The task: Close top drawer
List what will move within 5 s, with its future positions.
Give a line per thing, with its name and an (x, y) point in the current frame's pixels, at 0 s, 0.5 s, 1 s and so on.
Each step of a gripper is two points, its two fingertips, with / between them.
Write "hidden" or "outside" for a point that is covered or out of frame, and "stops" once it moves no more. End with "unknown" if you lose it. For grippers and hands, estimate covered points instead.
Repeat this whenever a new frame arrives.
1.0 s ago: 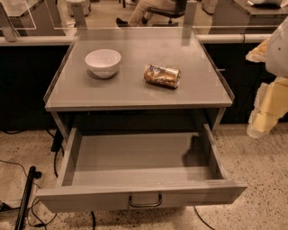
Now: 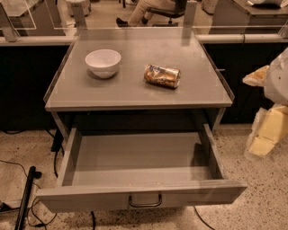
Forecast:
gray drawer with metal handle: (142, 169) (142, 169) (142, 169) (142, 169) (142, 169) (142, 169) (142, 169) (142, 169) (142, 169) (142, 165) (141, 153)
robot gripper with yellow fingers: (243, 80)/(249, 157) (231, 120)/(232, 164) (220, 141)/(221, 148) (217, 153)/(218, 158) (209, 177)/(210, 182) (198, 198)/(199, 203) (186, 210)/(187, 215) (186, 209)/(187, 215) (187, 208)/(188, 215) (184, 190)/(181, 223) (185, 174)/(180, 227)

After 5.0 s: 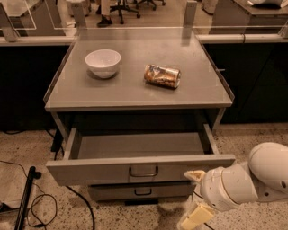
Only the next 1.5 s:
gray drawer with metal handle: (141, 153) (140, 149) (140, 146) (140, 146)
robot gripper with yellow fingers: (185, 174)/(180, 227) (168, 162)/(166, 184) (165, 147)/(165, 151) (165, 148)/(165, 151)

